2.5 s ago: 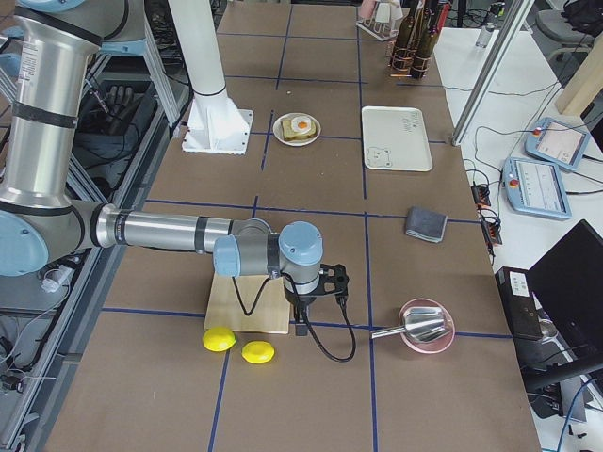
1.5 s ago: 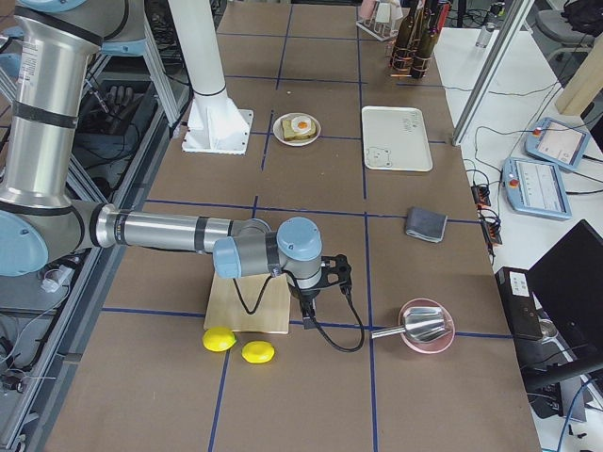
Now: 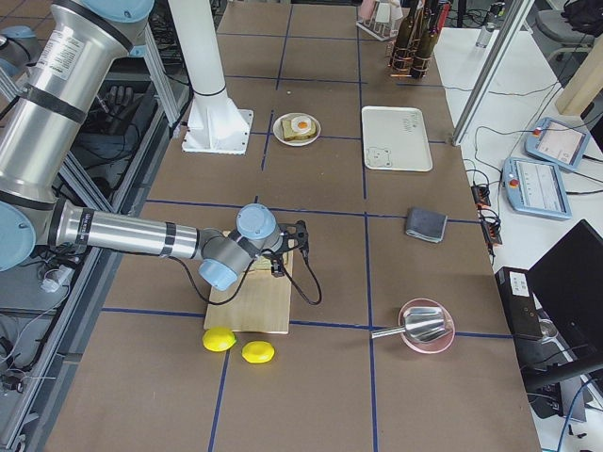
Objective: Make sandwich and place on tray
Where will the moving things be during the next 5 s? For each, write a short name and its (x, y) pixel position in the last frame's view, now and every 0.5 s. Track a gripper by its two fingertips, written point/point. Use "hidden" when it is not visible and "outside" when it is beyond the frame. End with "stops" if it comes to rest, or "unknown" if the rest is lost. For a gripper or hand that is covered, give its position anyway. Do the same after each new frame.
plain bread slice: (263, 257) (263, 257) (263, 257) (263, 257) (263, 257) (263, 257) (263, 257) (264, 253) (289, 220) (317, 184) (336, 152)
robot's right gripper: (280, 246)/(282, 270) (268, 255)/(270, 275) (261, 259)/(263, 277) (258, 260)/(260, 278) (256, 261)/(259, 276) (256, 261)/(258, 275) (257, 266)/(257, 269) (255, 264)/(256, 265) (256, 247)/(256, 248) (292, 206)/(292, 207) (325, 152)/(325, 153)

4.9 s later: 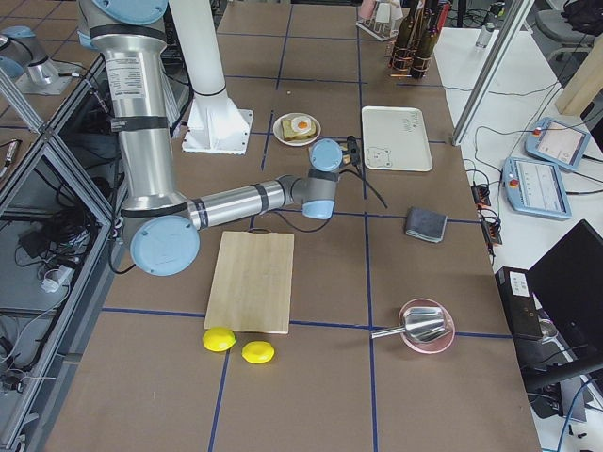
plain bread slice: (339, 155) (320, 138) (302, 122) stops
robot's left gripper: outside outside outside outside outside outside outside outside (364, 14)/(354, 18) (356, 44)/(345, 50) (334, 70)/(329, 76)
robot's right gripper: (323, 161)/(323, 162) (313, 126)/(313, 126) (296, 121)/(296, 122) (295, 125)/(295, 125) (299, 121)/(302, 132) (320, 122)/(322, 143) (344, 144)/(348, 165) (355, 191)/(365, 212) (342, 249)/(351, 277) (311, 289)/(316, 321) (303, 299)/(308, 331)

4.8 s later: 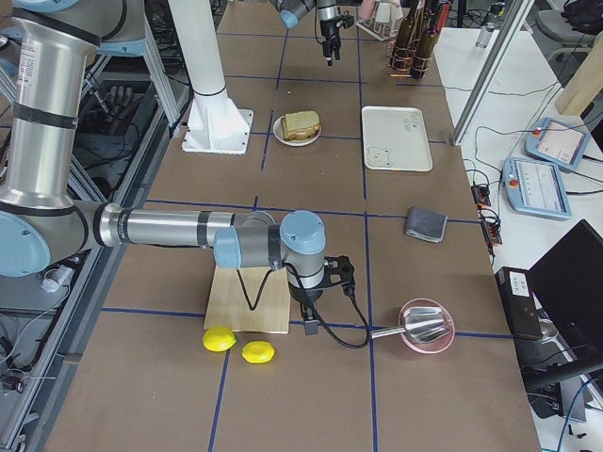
plain bread slice: (301, 121) (301, 121) (301, 121) (301, 121) (301, 121) (303, 121) (318, 115) (337, 107) (363, 113) (390, 121) (398, 126)
round white plate: (297, 129) (297, 129) (297, 129) (297, 129) (297, 129) (298, 129) (313, 123) (332, 116) (359, 122) (386, 130) (394, 134)
bread slice with egg: (299, 129) (299, 129) (299, 129) (299, 129) (299, 129) (299, 129) (315, 123) (334, 115) (360, 121) (387, 129) (395, 133)
robot's left gripper: (344, 59)/(337, 65) (320, 85)/(318, 91) (306, 108)/(306, 112) (305, 114)/(305, 116) (304, 116)/(304, 118) (303, 117)/(303, 117) (305, 114)/(306, 115) (336, 102)/(336, 102) (378, 104)/(378, 104) (398, 113)/(398, 113) (399, 115)/(399, 116)
robot's right gripper: (306, 297)/(311, 329) (298, 299)/(303, 331) (296, 299)/(301, 331) (296, 299)/(301, 332) (296, 300)/(301, 332) (295, 301)/(300, 333) (293, 305)/(297, 338) (292, 308)/(295, 341) (290, 311)/(293, 344) (290, 313)/(293, 347) (289, 316)/(291, 350)

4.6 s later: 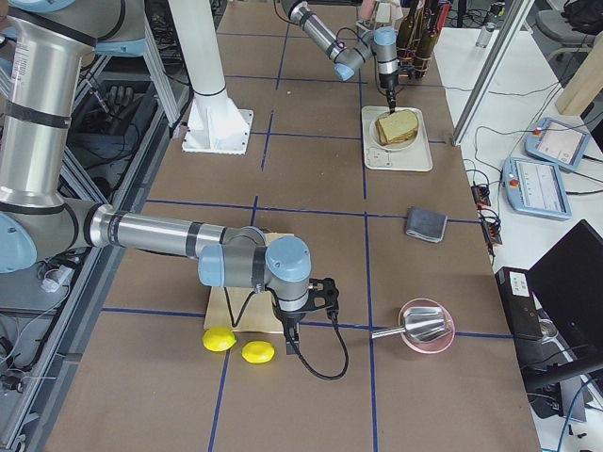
robot's left gripper: (399, 114)/(399, 115) (400, 114)/(400, 117) (405, 92)/(404, 101) (391, 59)/(386, 69) (383, 20)/(374, 31) outside/(359, 1) outside outside stops
robot's right gripper: (290, 313)/(292, 347) (288, 317)/(290, 351) (286, 322)/(286, 357) (286, 324)/(286, 359) (289, 320)/(290, 355) (297, 303)/(298, 337) (302, 303)/(304, 337) (307, 291)/(311, 323) (308, 277)/(313, 308) stops

